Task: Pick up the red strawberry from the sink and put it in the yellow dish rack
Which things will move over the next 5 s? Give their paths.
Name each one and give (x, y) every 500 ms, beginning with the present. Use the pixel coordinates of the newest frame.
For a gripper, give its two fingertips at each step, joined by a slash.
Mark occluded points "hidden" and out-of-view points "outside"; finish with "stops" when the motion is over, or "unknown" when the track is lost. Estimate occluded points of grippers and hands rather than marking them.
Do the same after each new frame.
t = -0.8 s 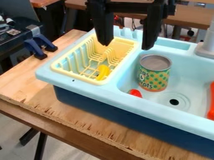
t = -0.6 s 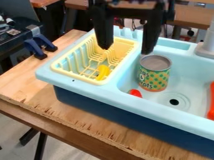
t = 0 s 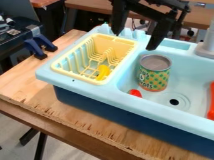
red strawberry: (134, 97) (134, 97) (134, 97) (134, 97) (134, 97) (135, 97) (136, 98) (137, 99) (138, 101) (126, 77) (111, 59)
black robot gripper: (116, 35)/(149, 50) (105, 60)/(134, 71) (115, 67)/(143, 79) (121, 73)/(149, 85) (125, 77)/(152, 89) (127, 82)/(154, 94) (126, 91)/(152, 103) (124, 99)/(150, 111) (126, 104)/(147, 113) (114, 79)/(136, 86) (97, 61)/(121, 67)

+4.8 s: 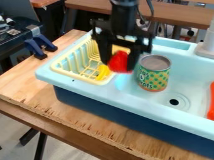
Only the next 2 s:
red strawberry: (120, 62) (98, 53) (77, 44) (73, 51) (82, 70)
black robot gripper: (106, 64)/(129, 71) (84, 55)/(108, 61) (63, 46)/(86, 50) (59, 54)/(82, 58) (69, 72)/(90, 76)

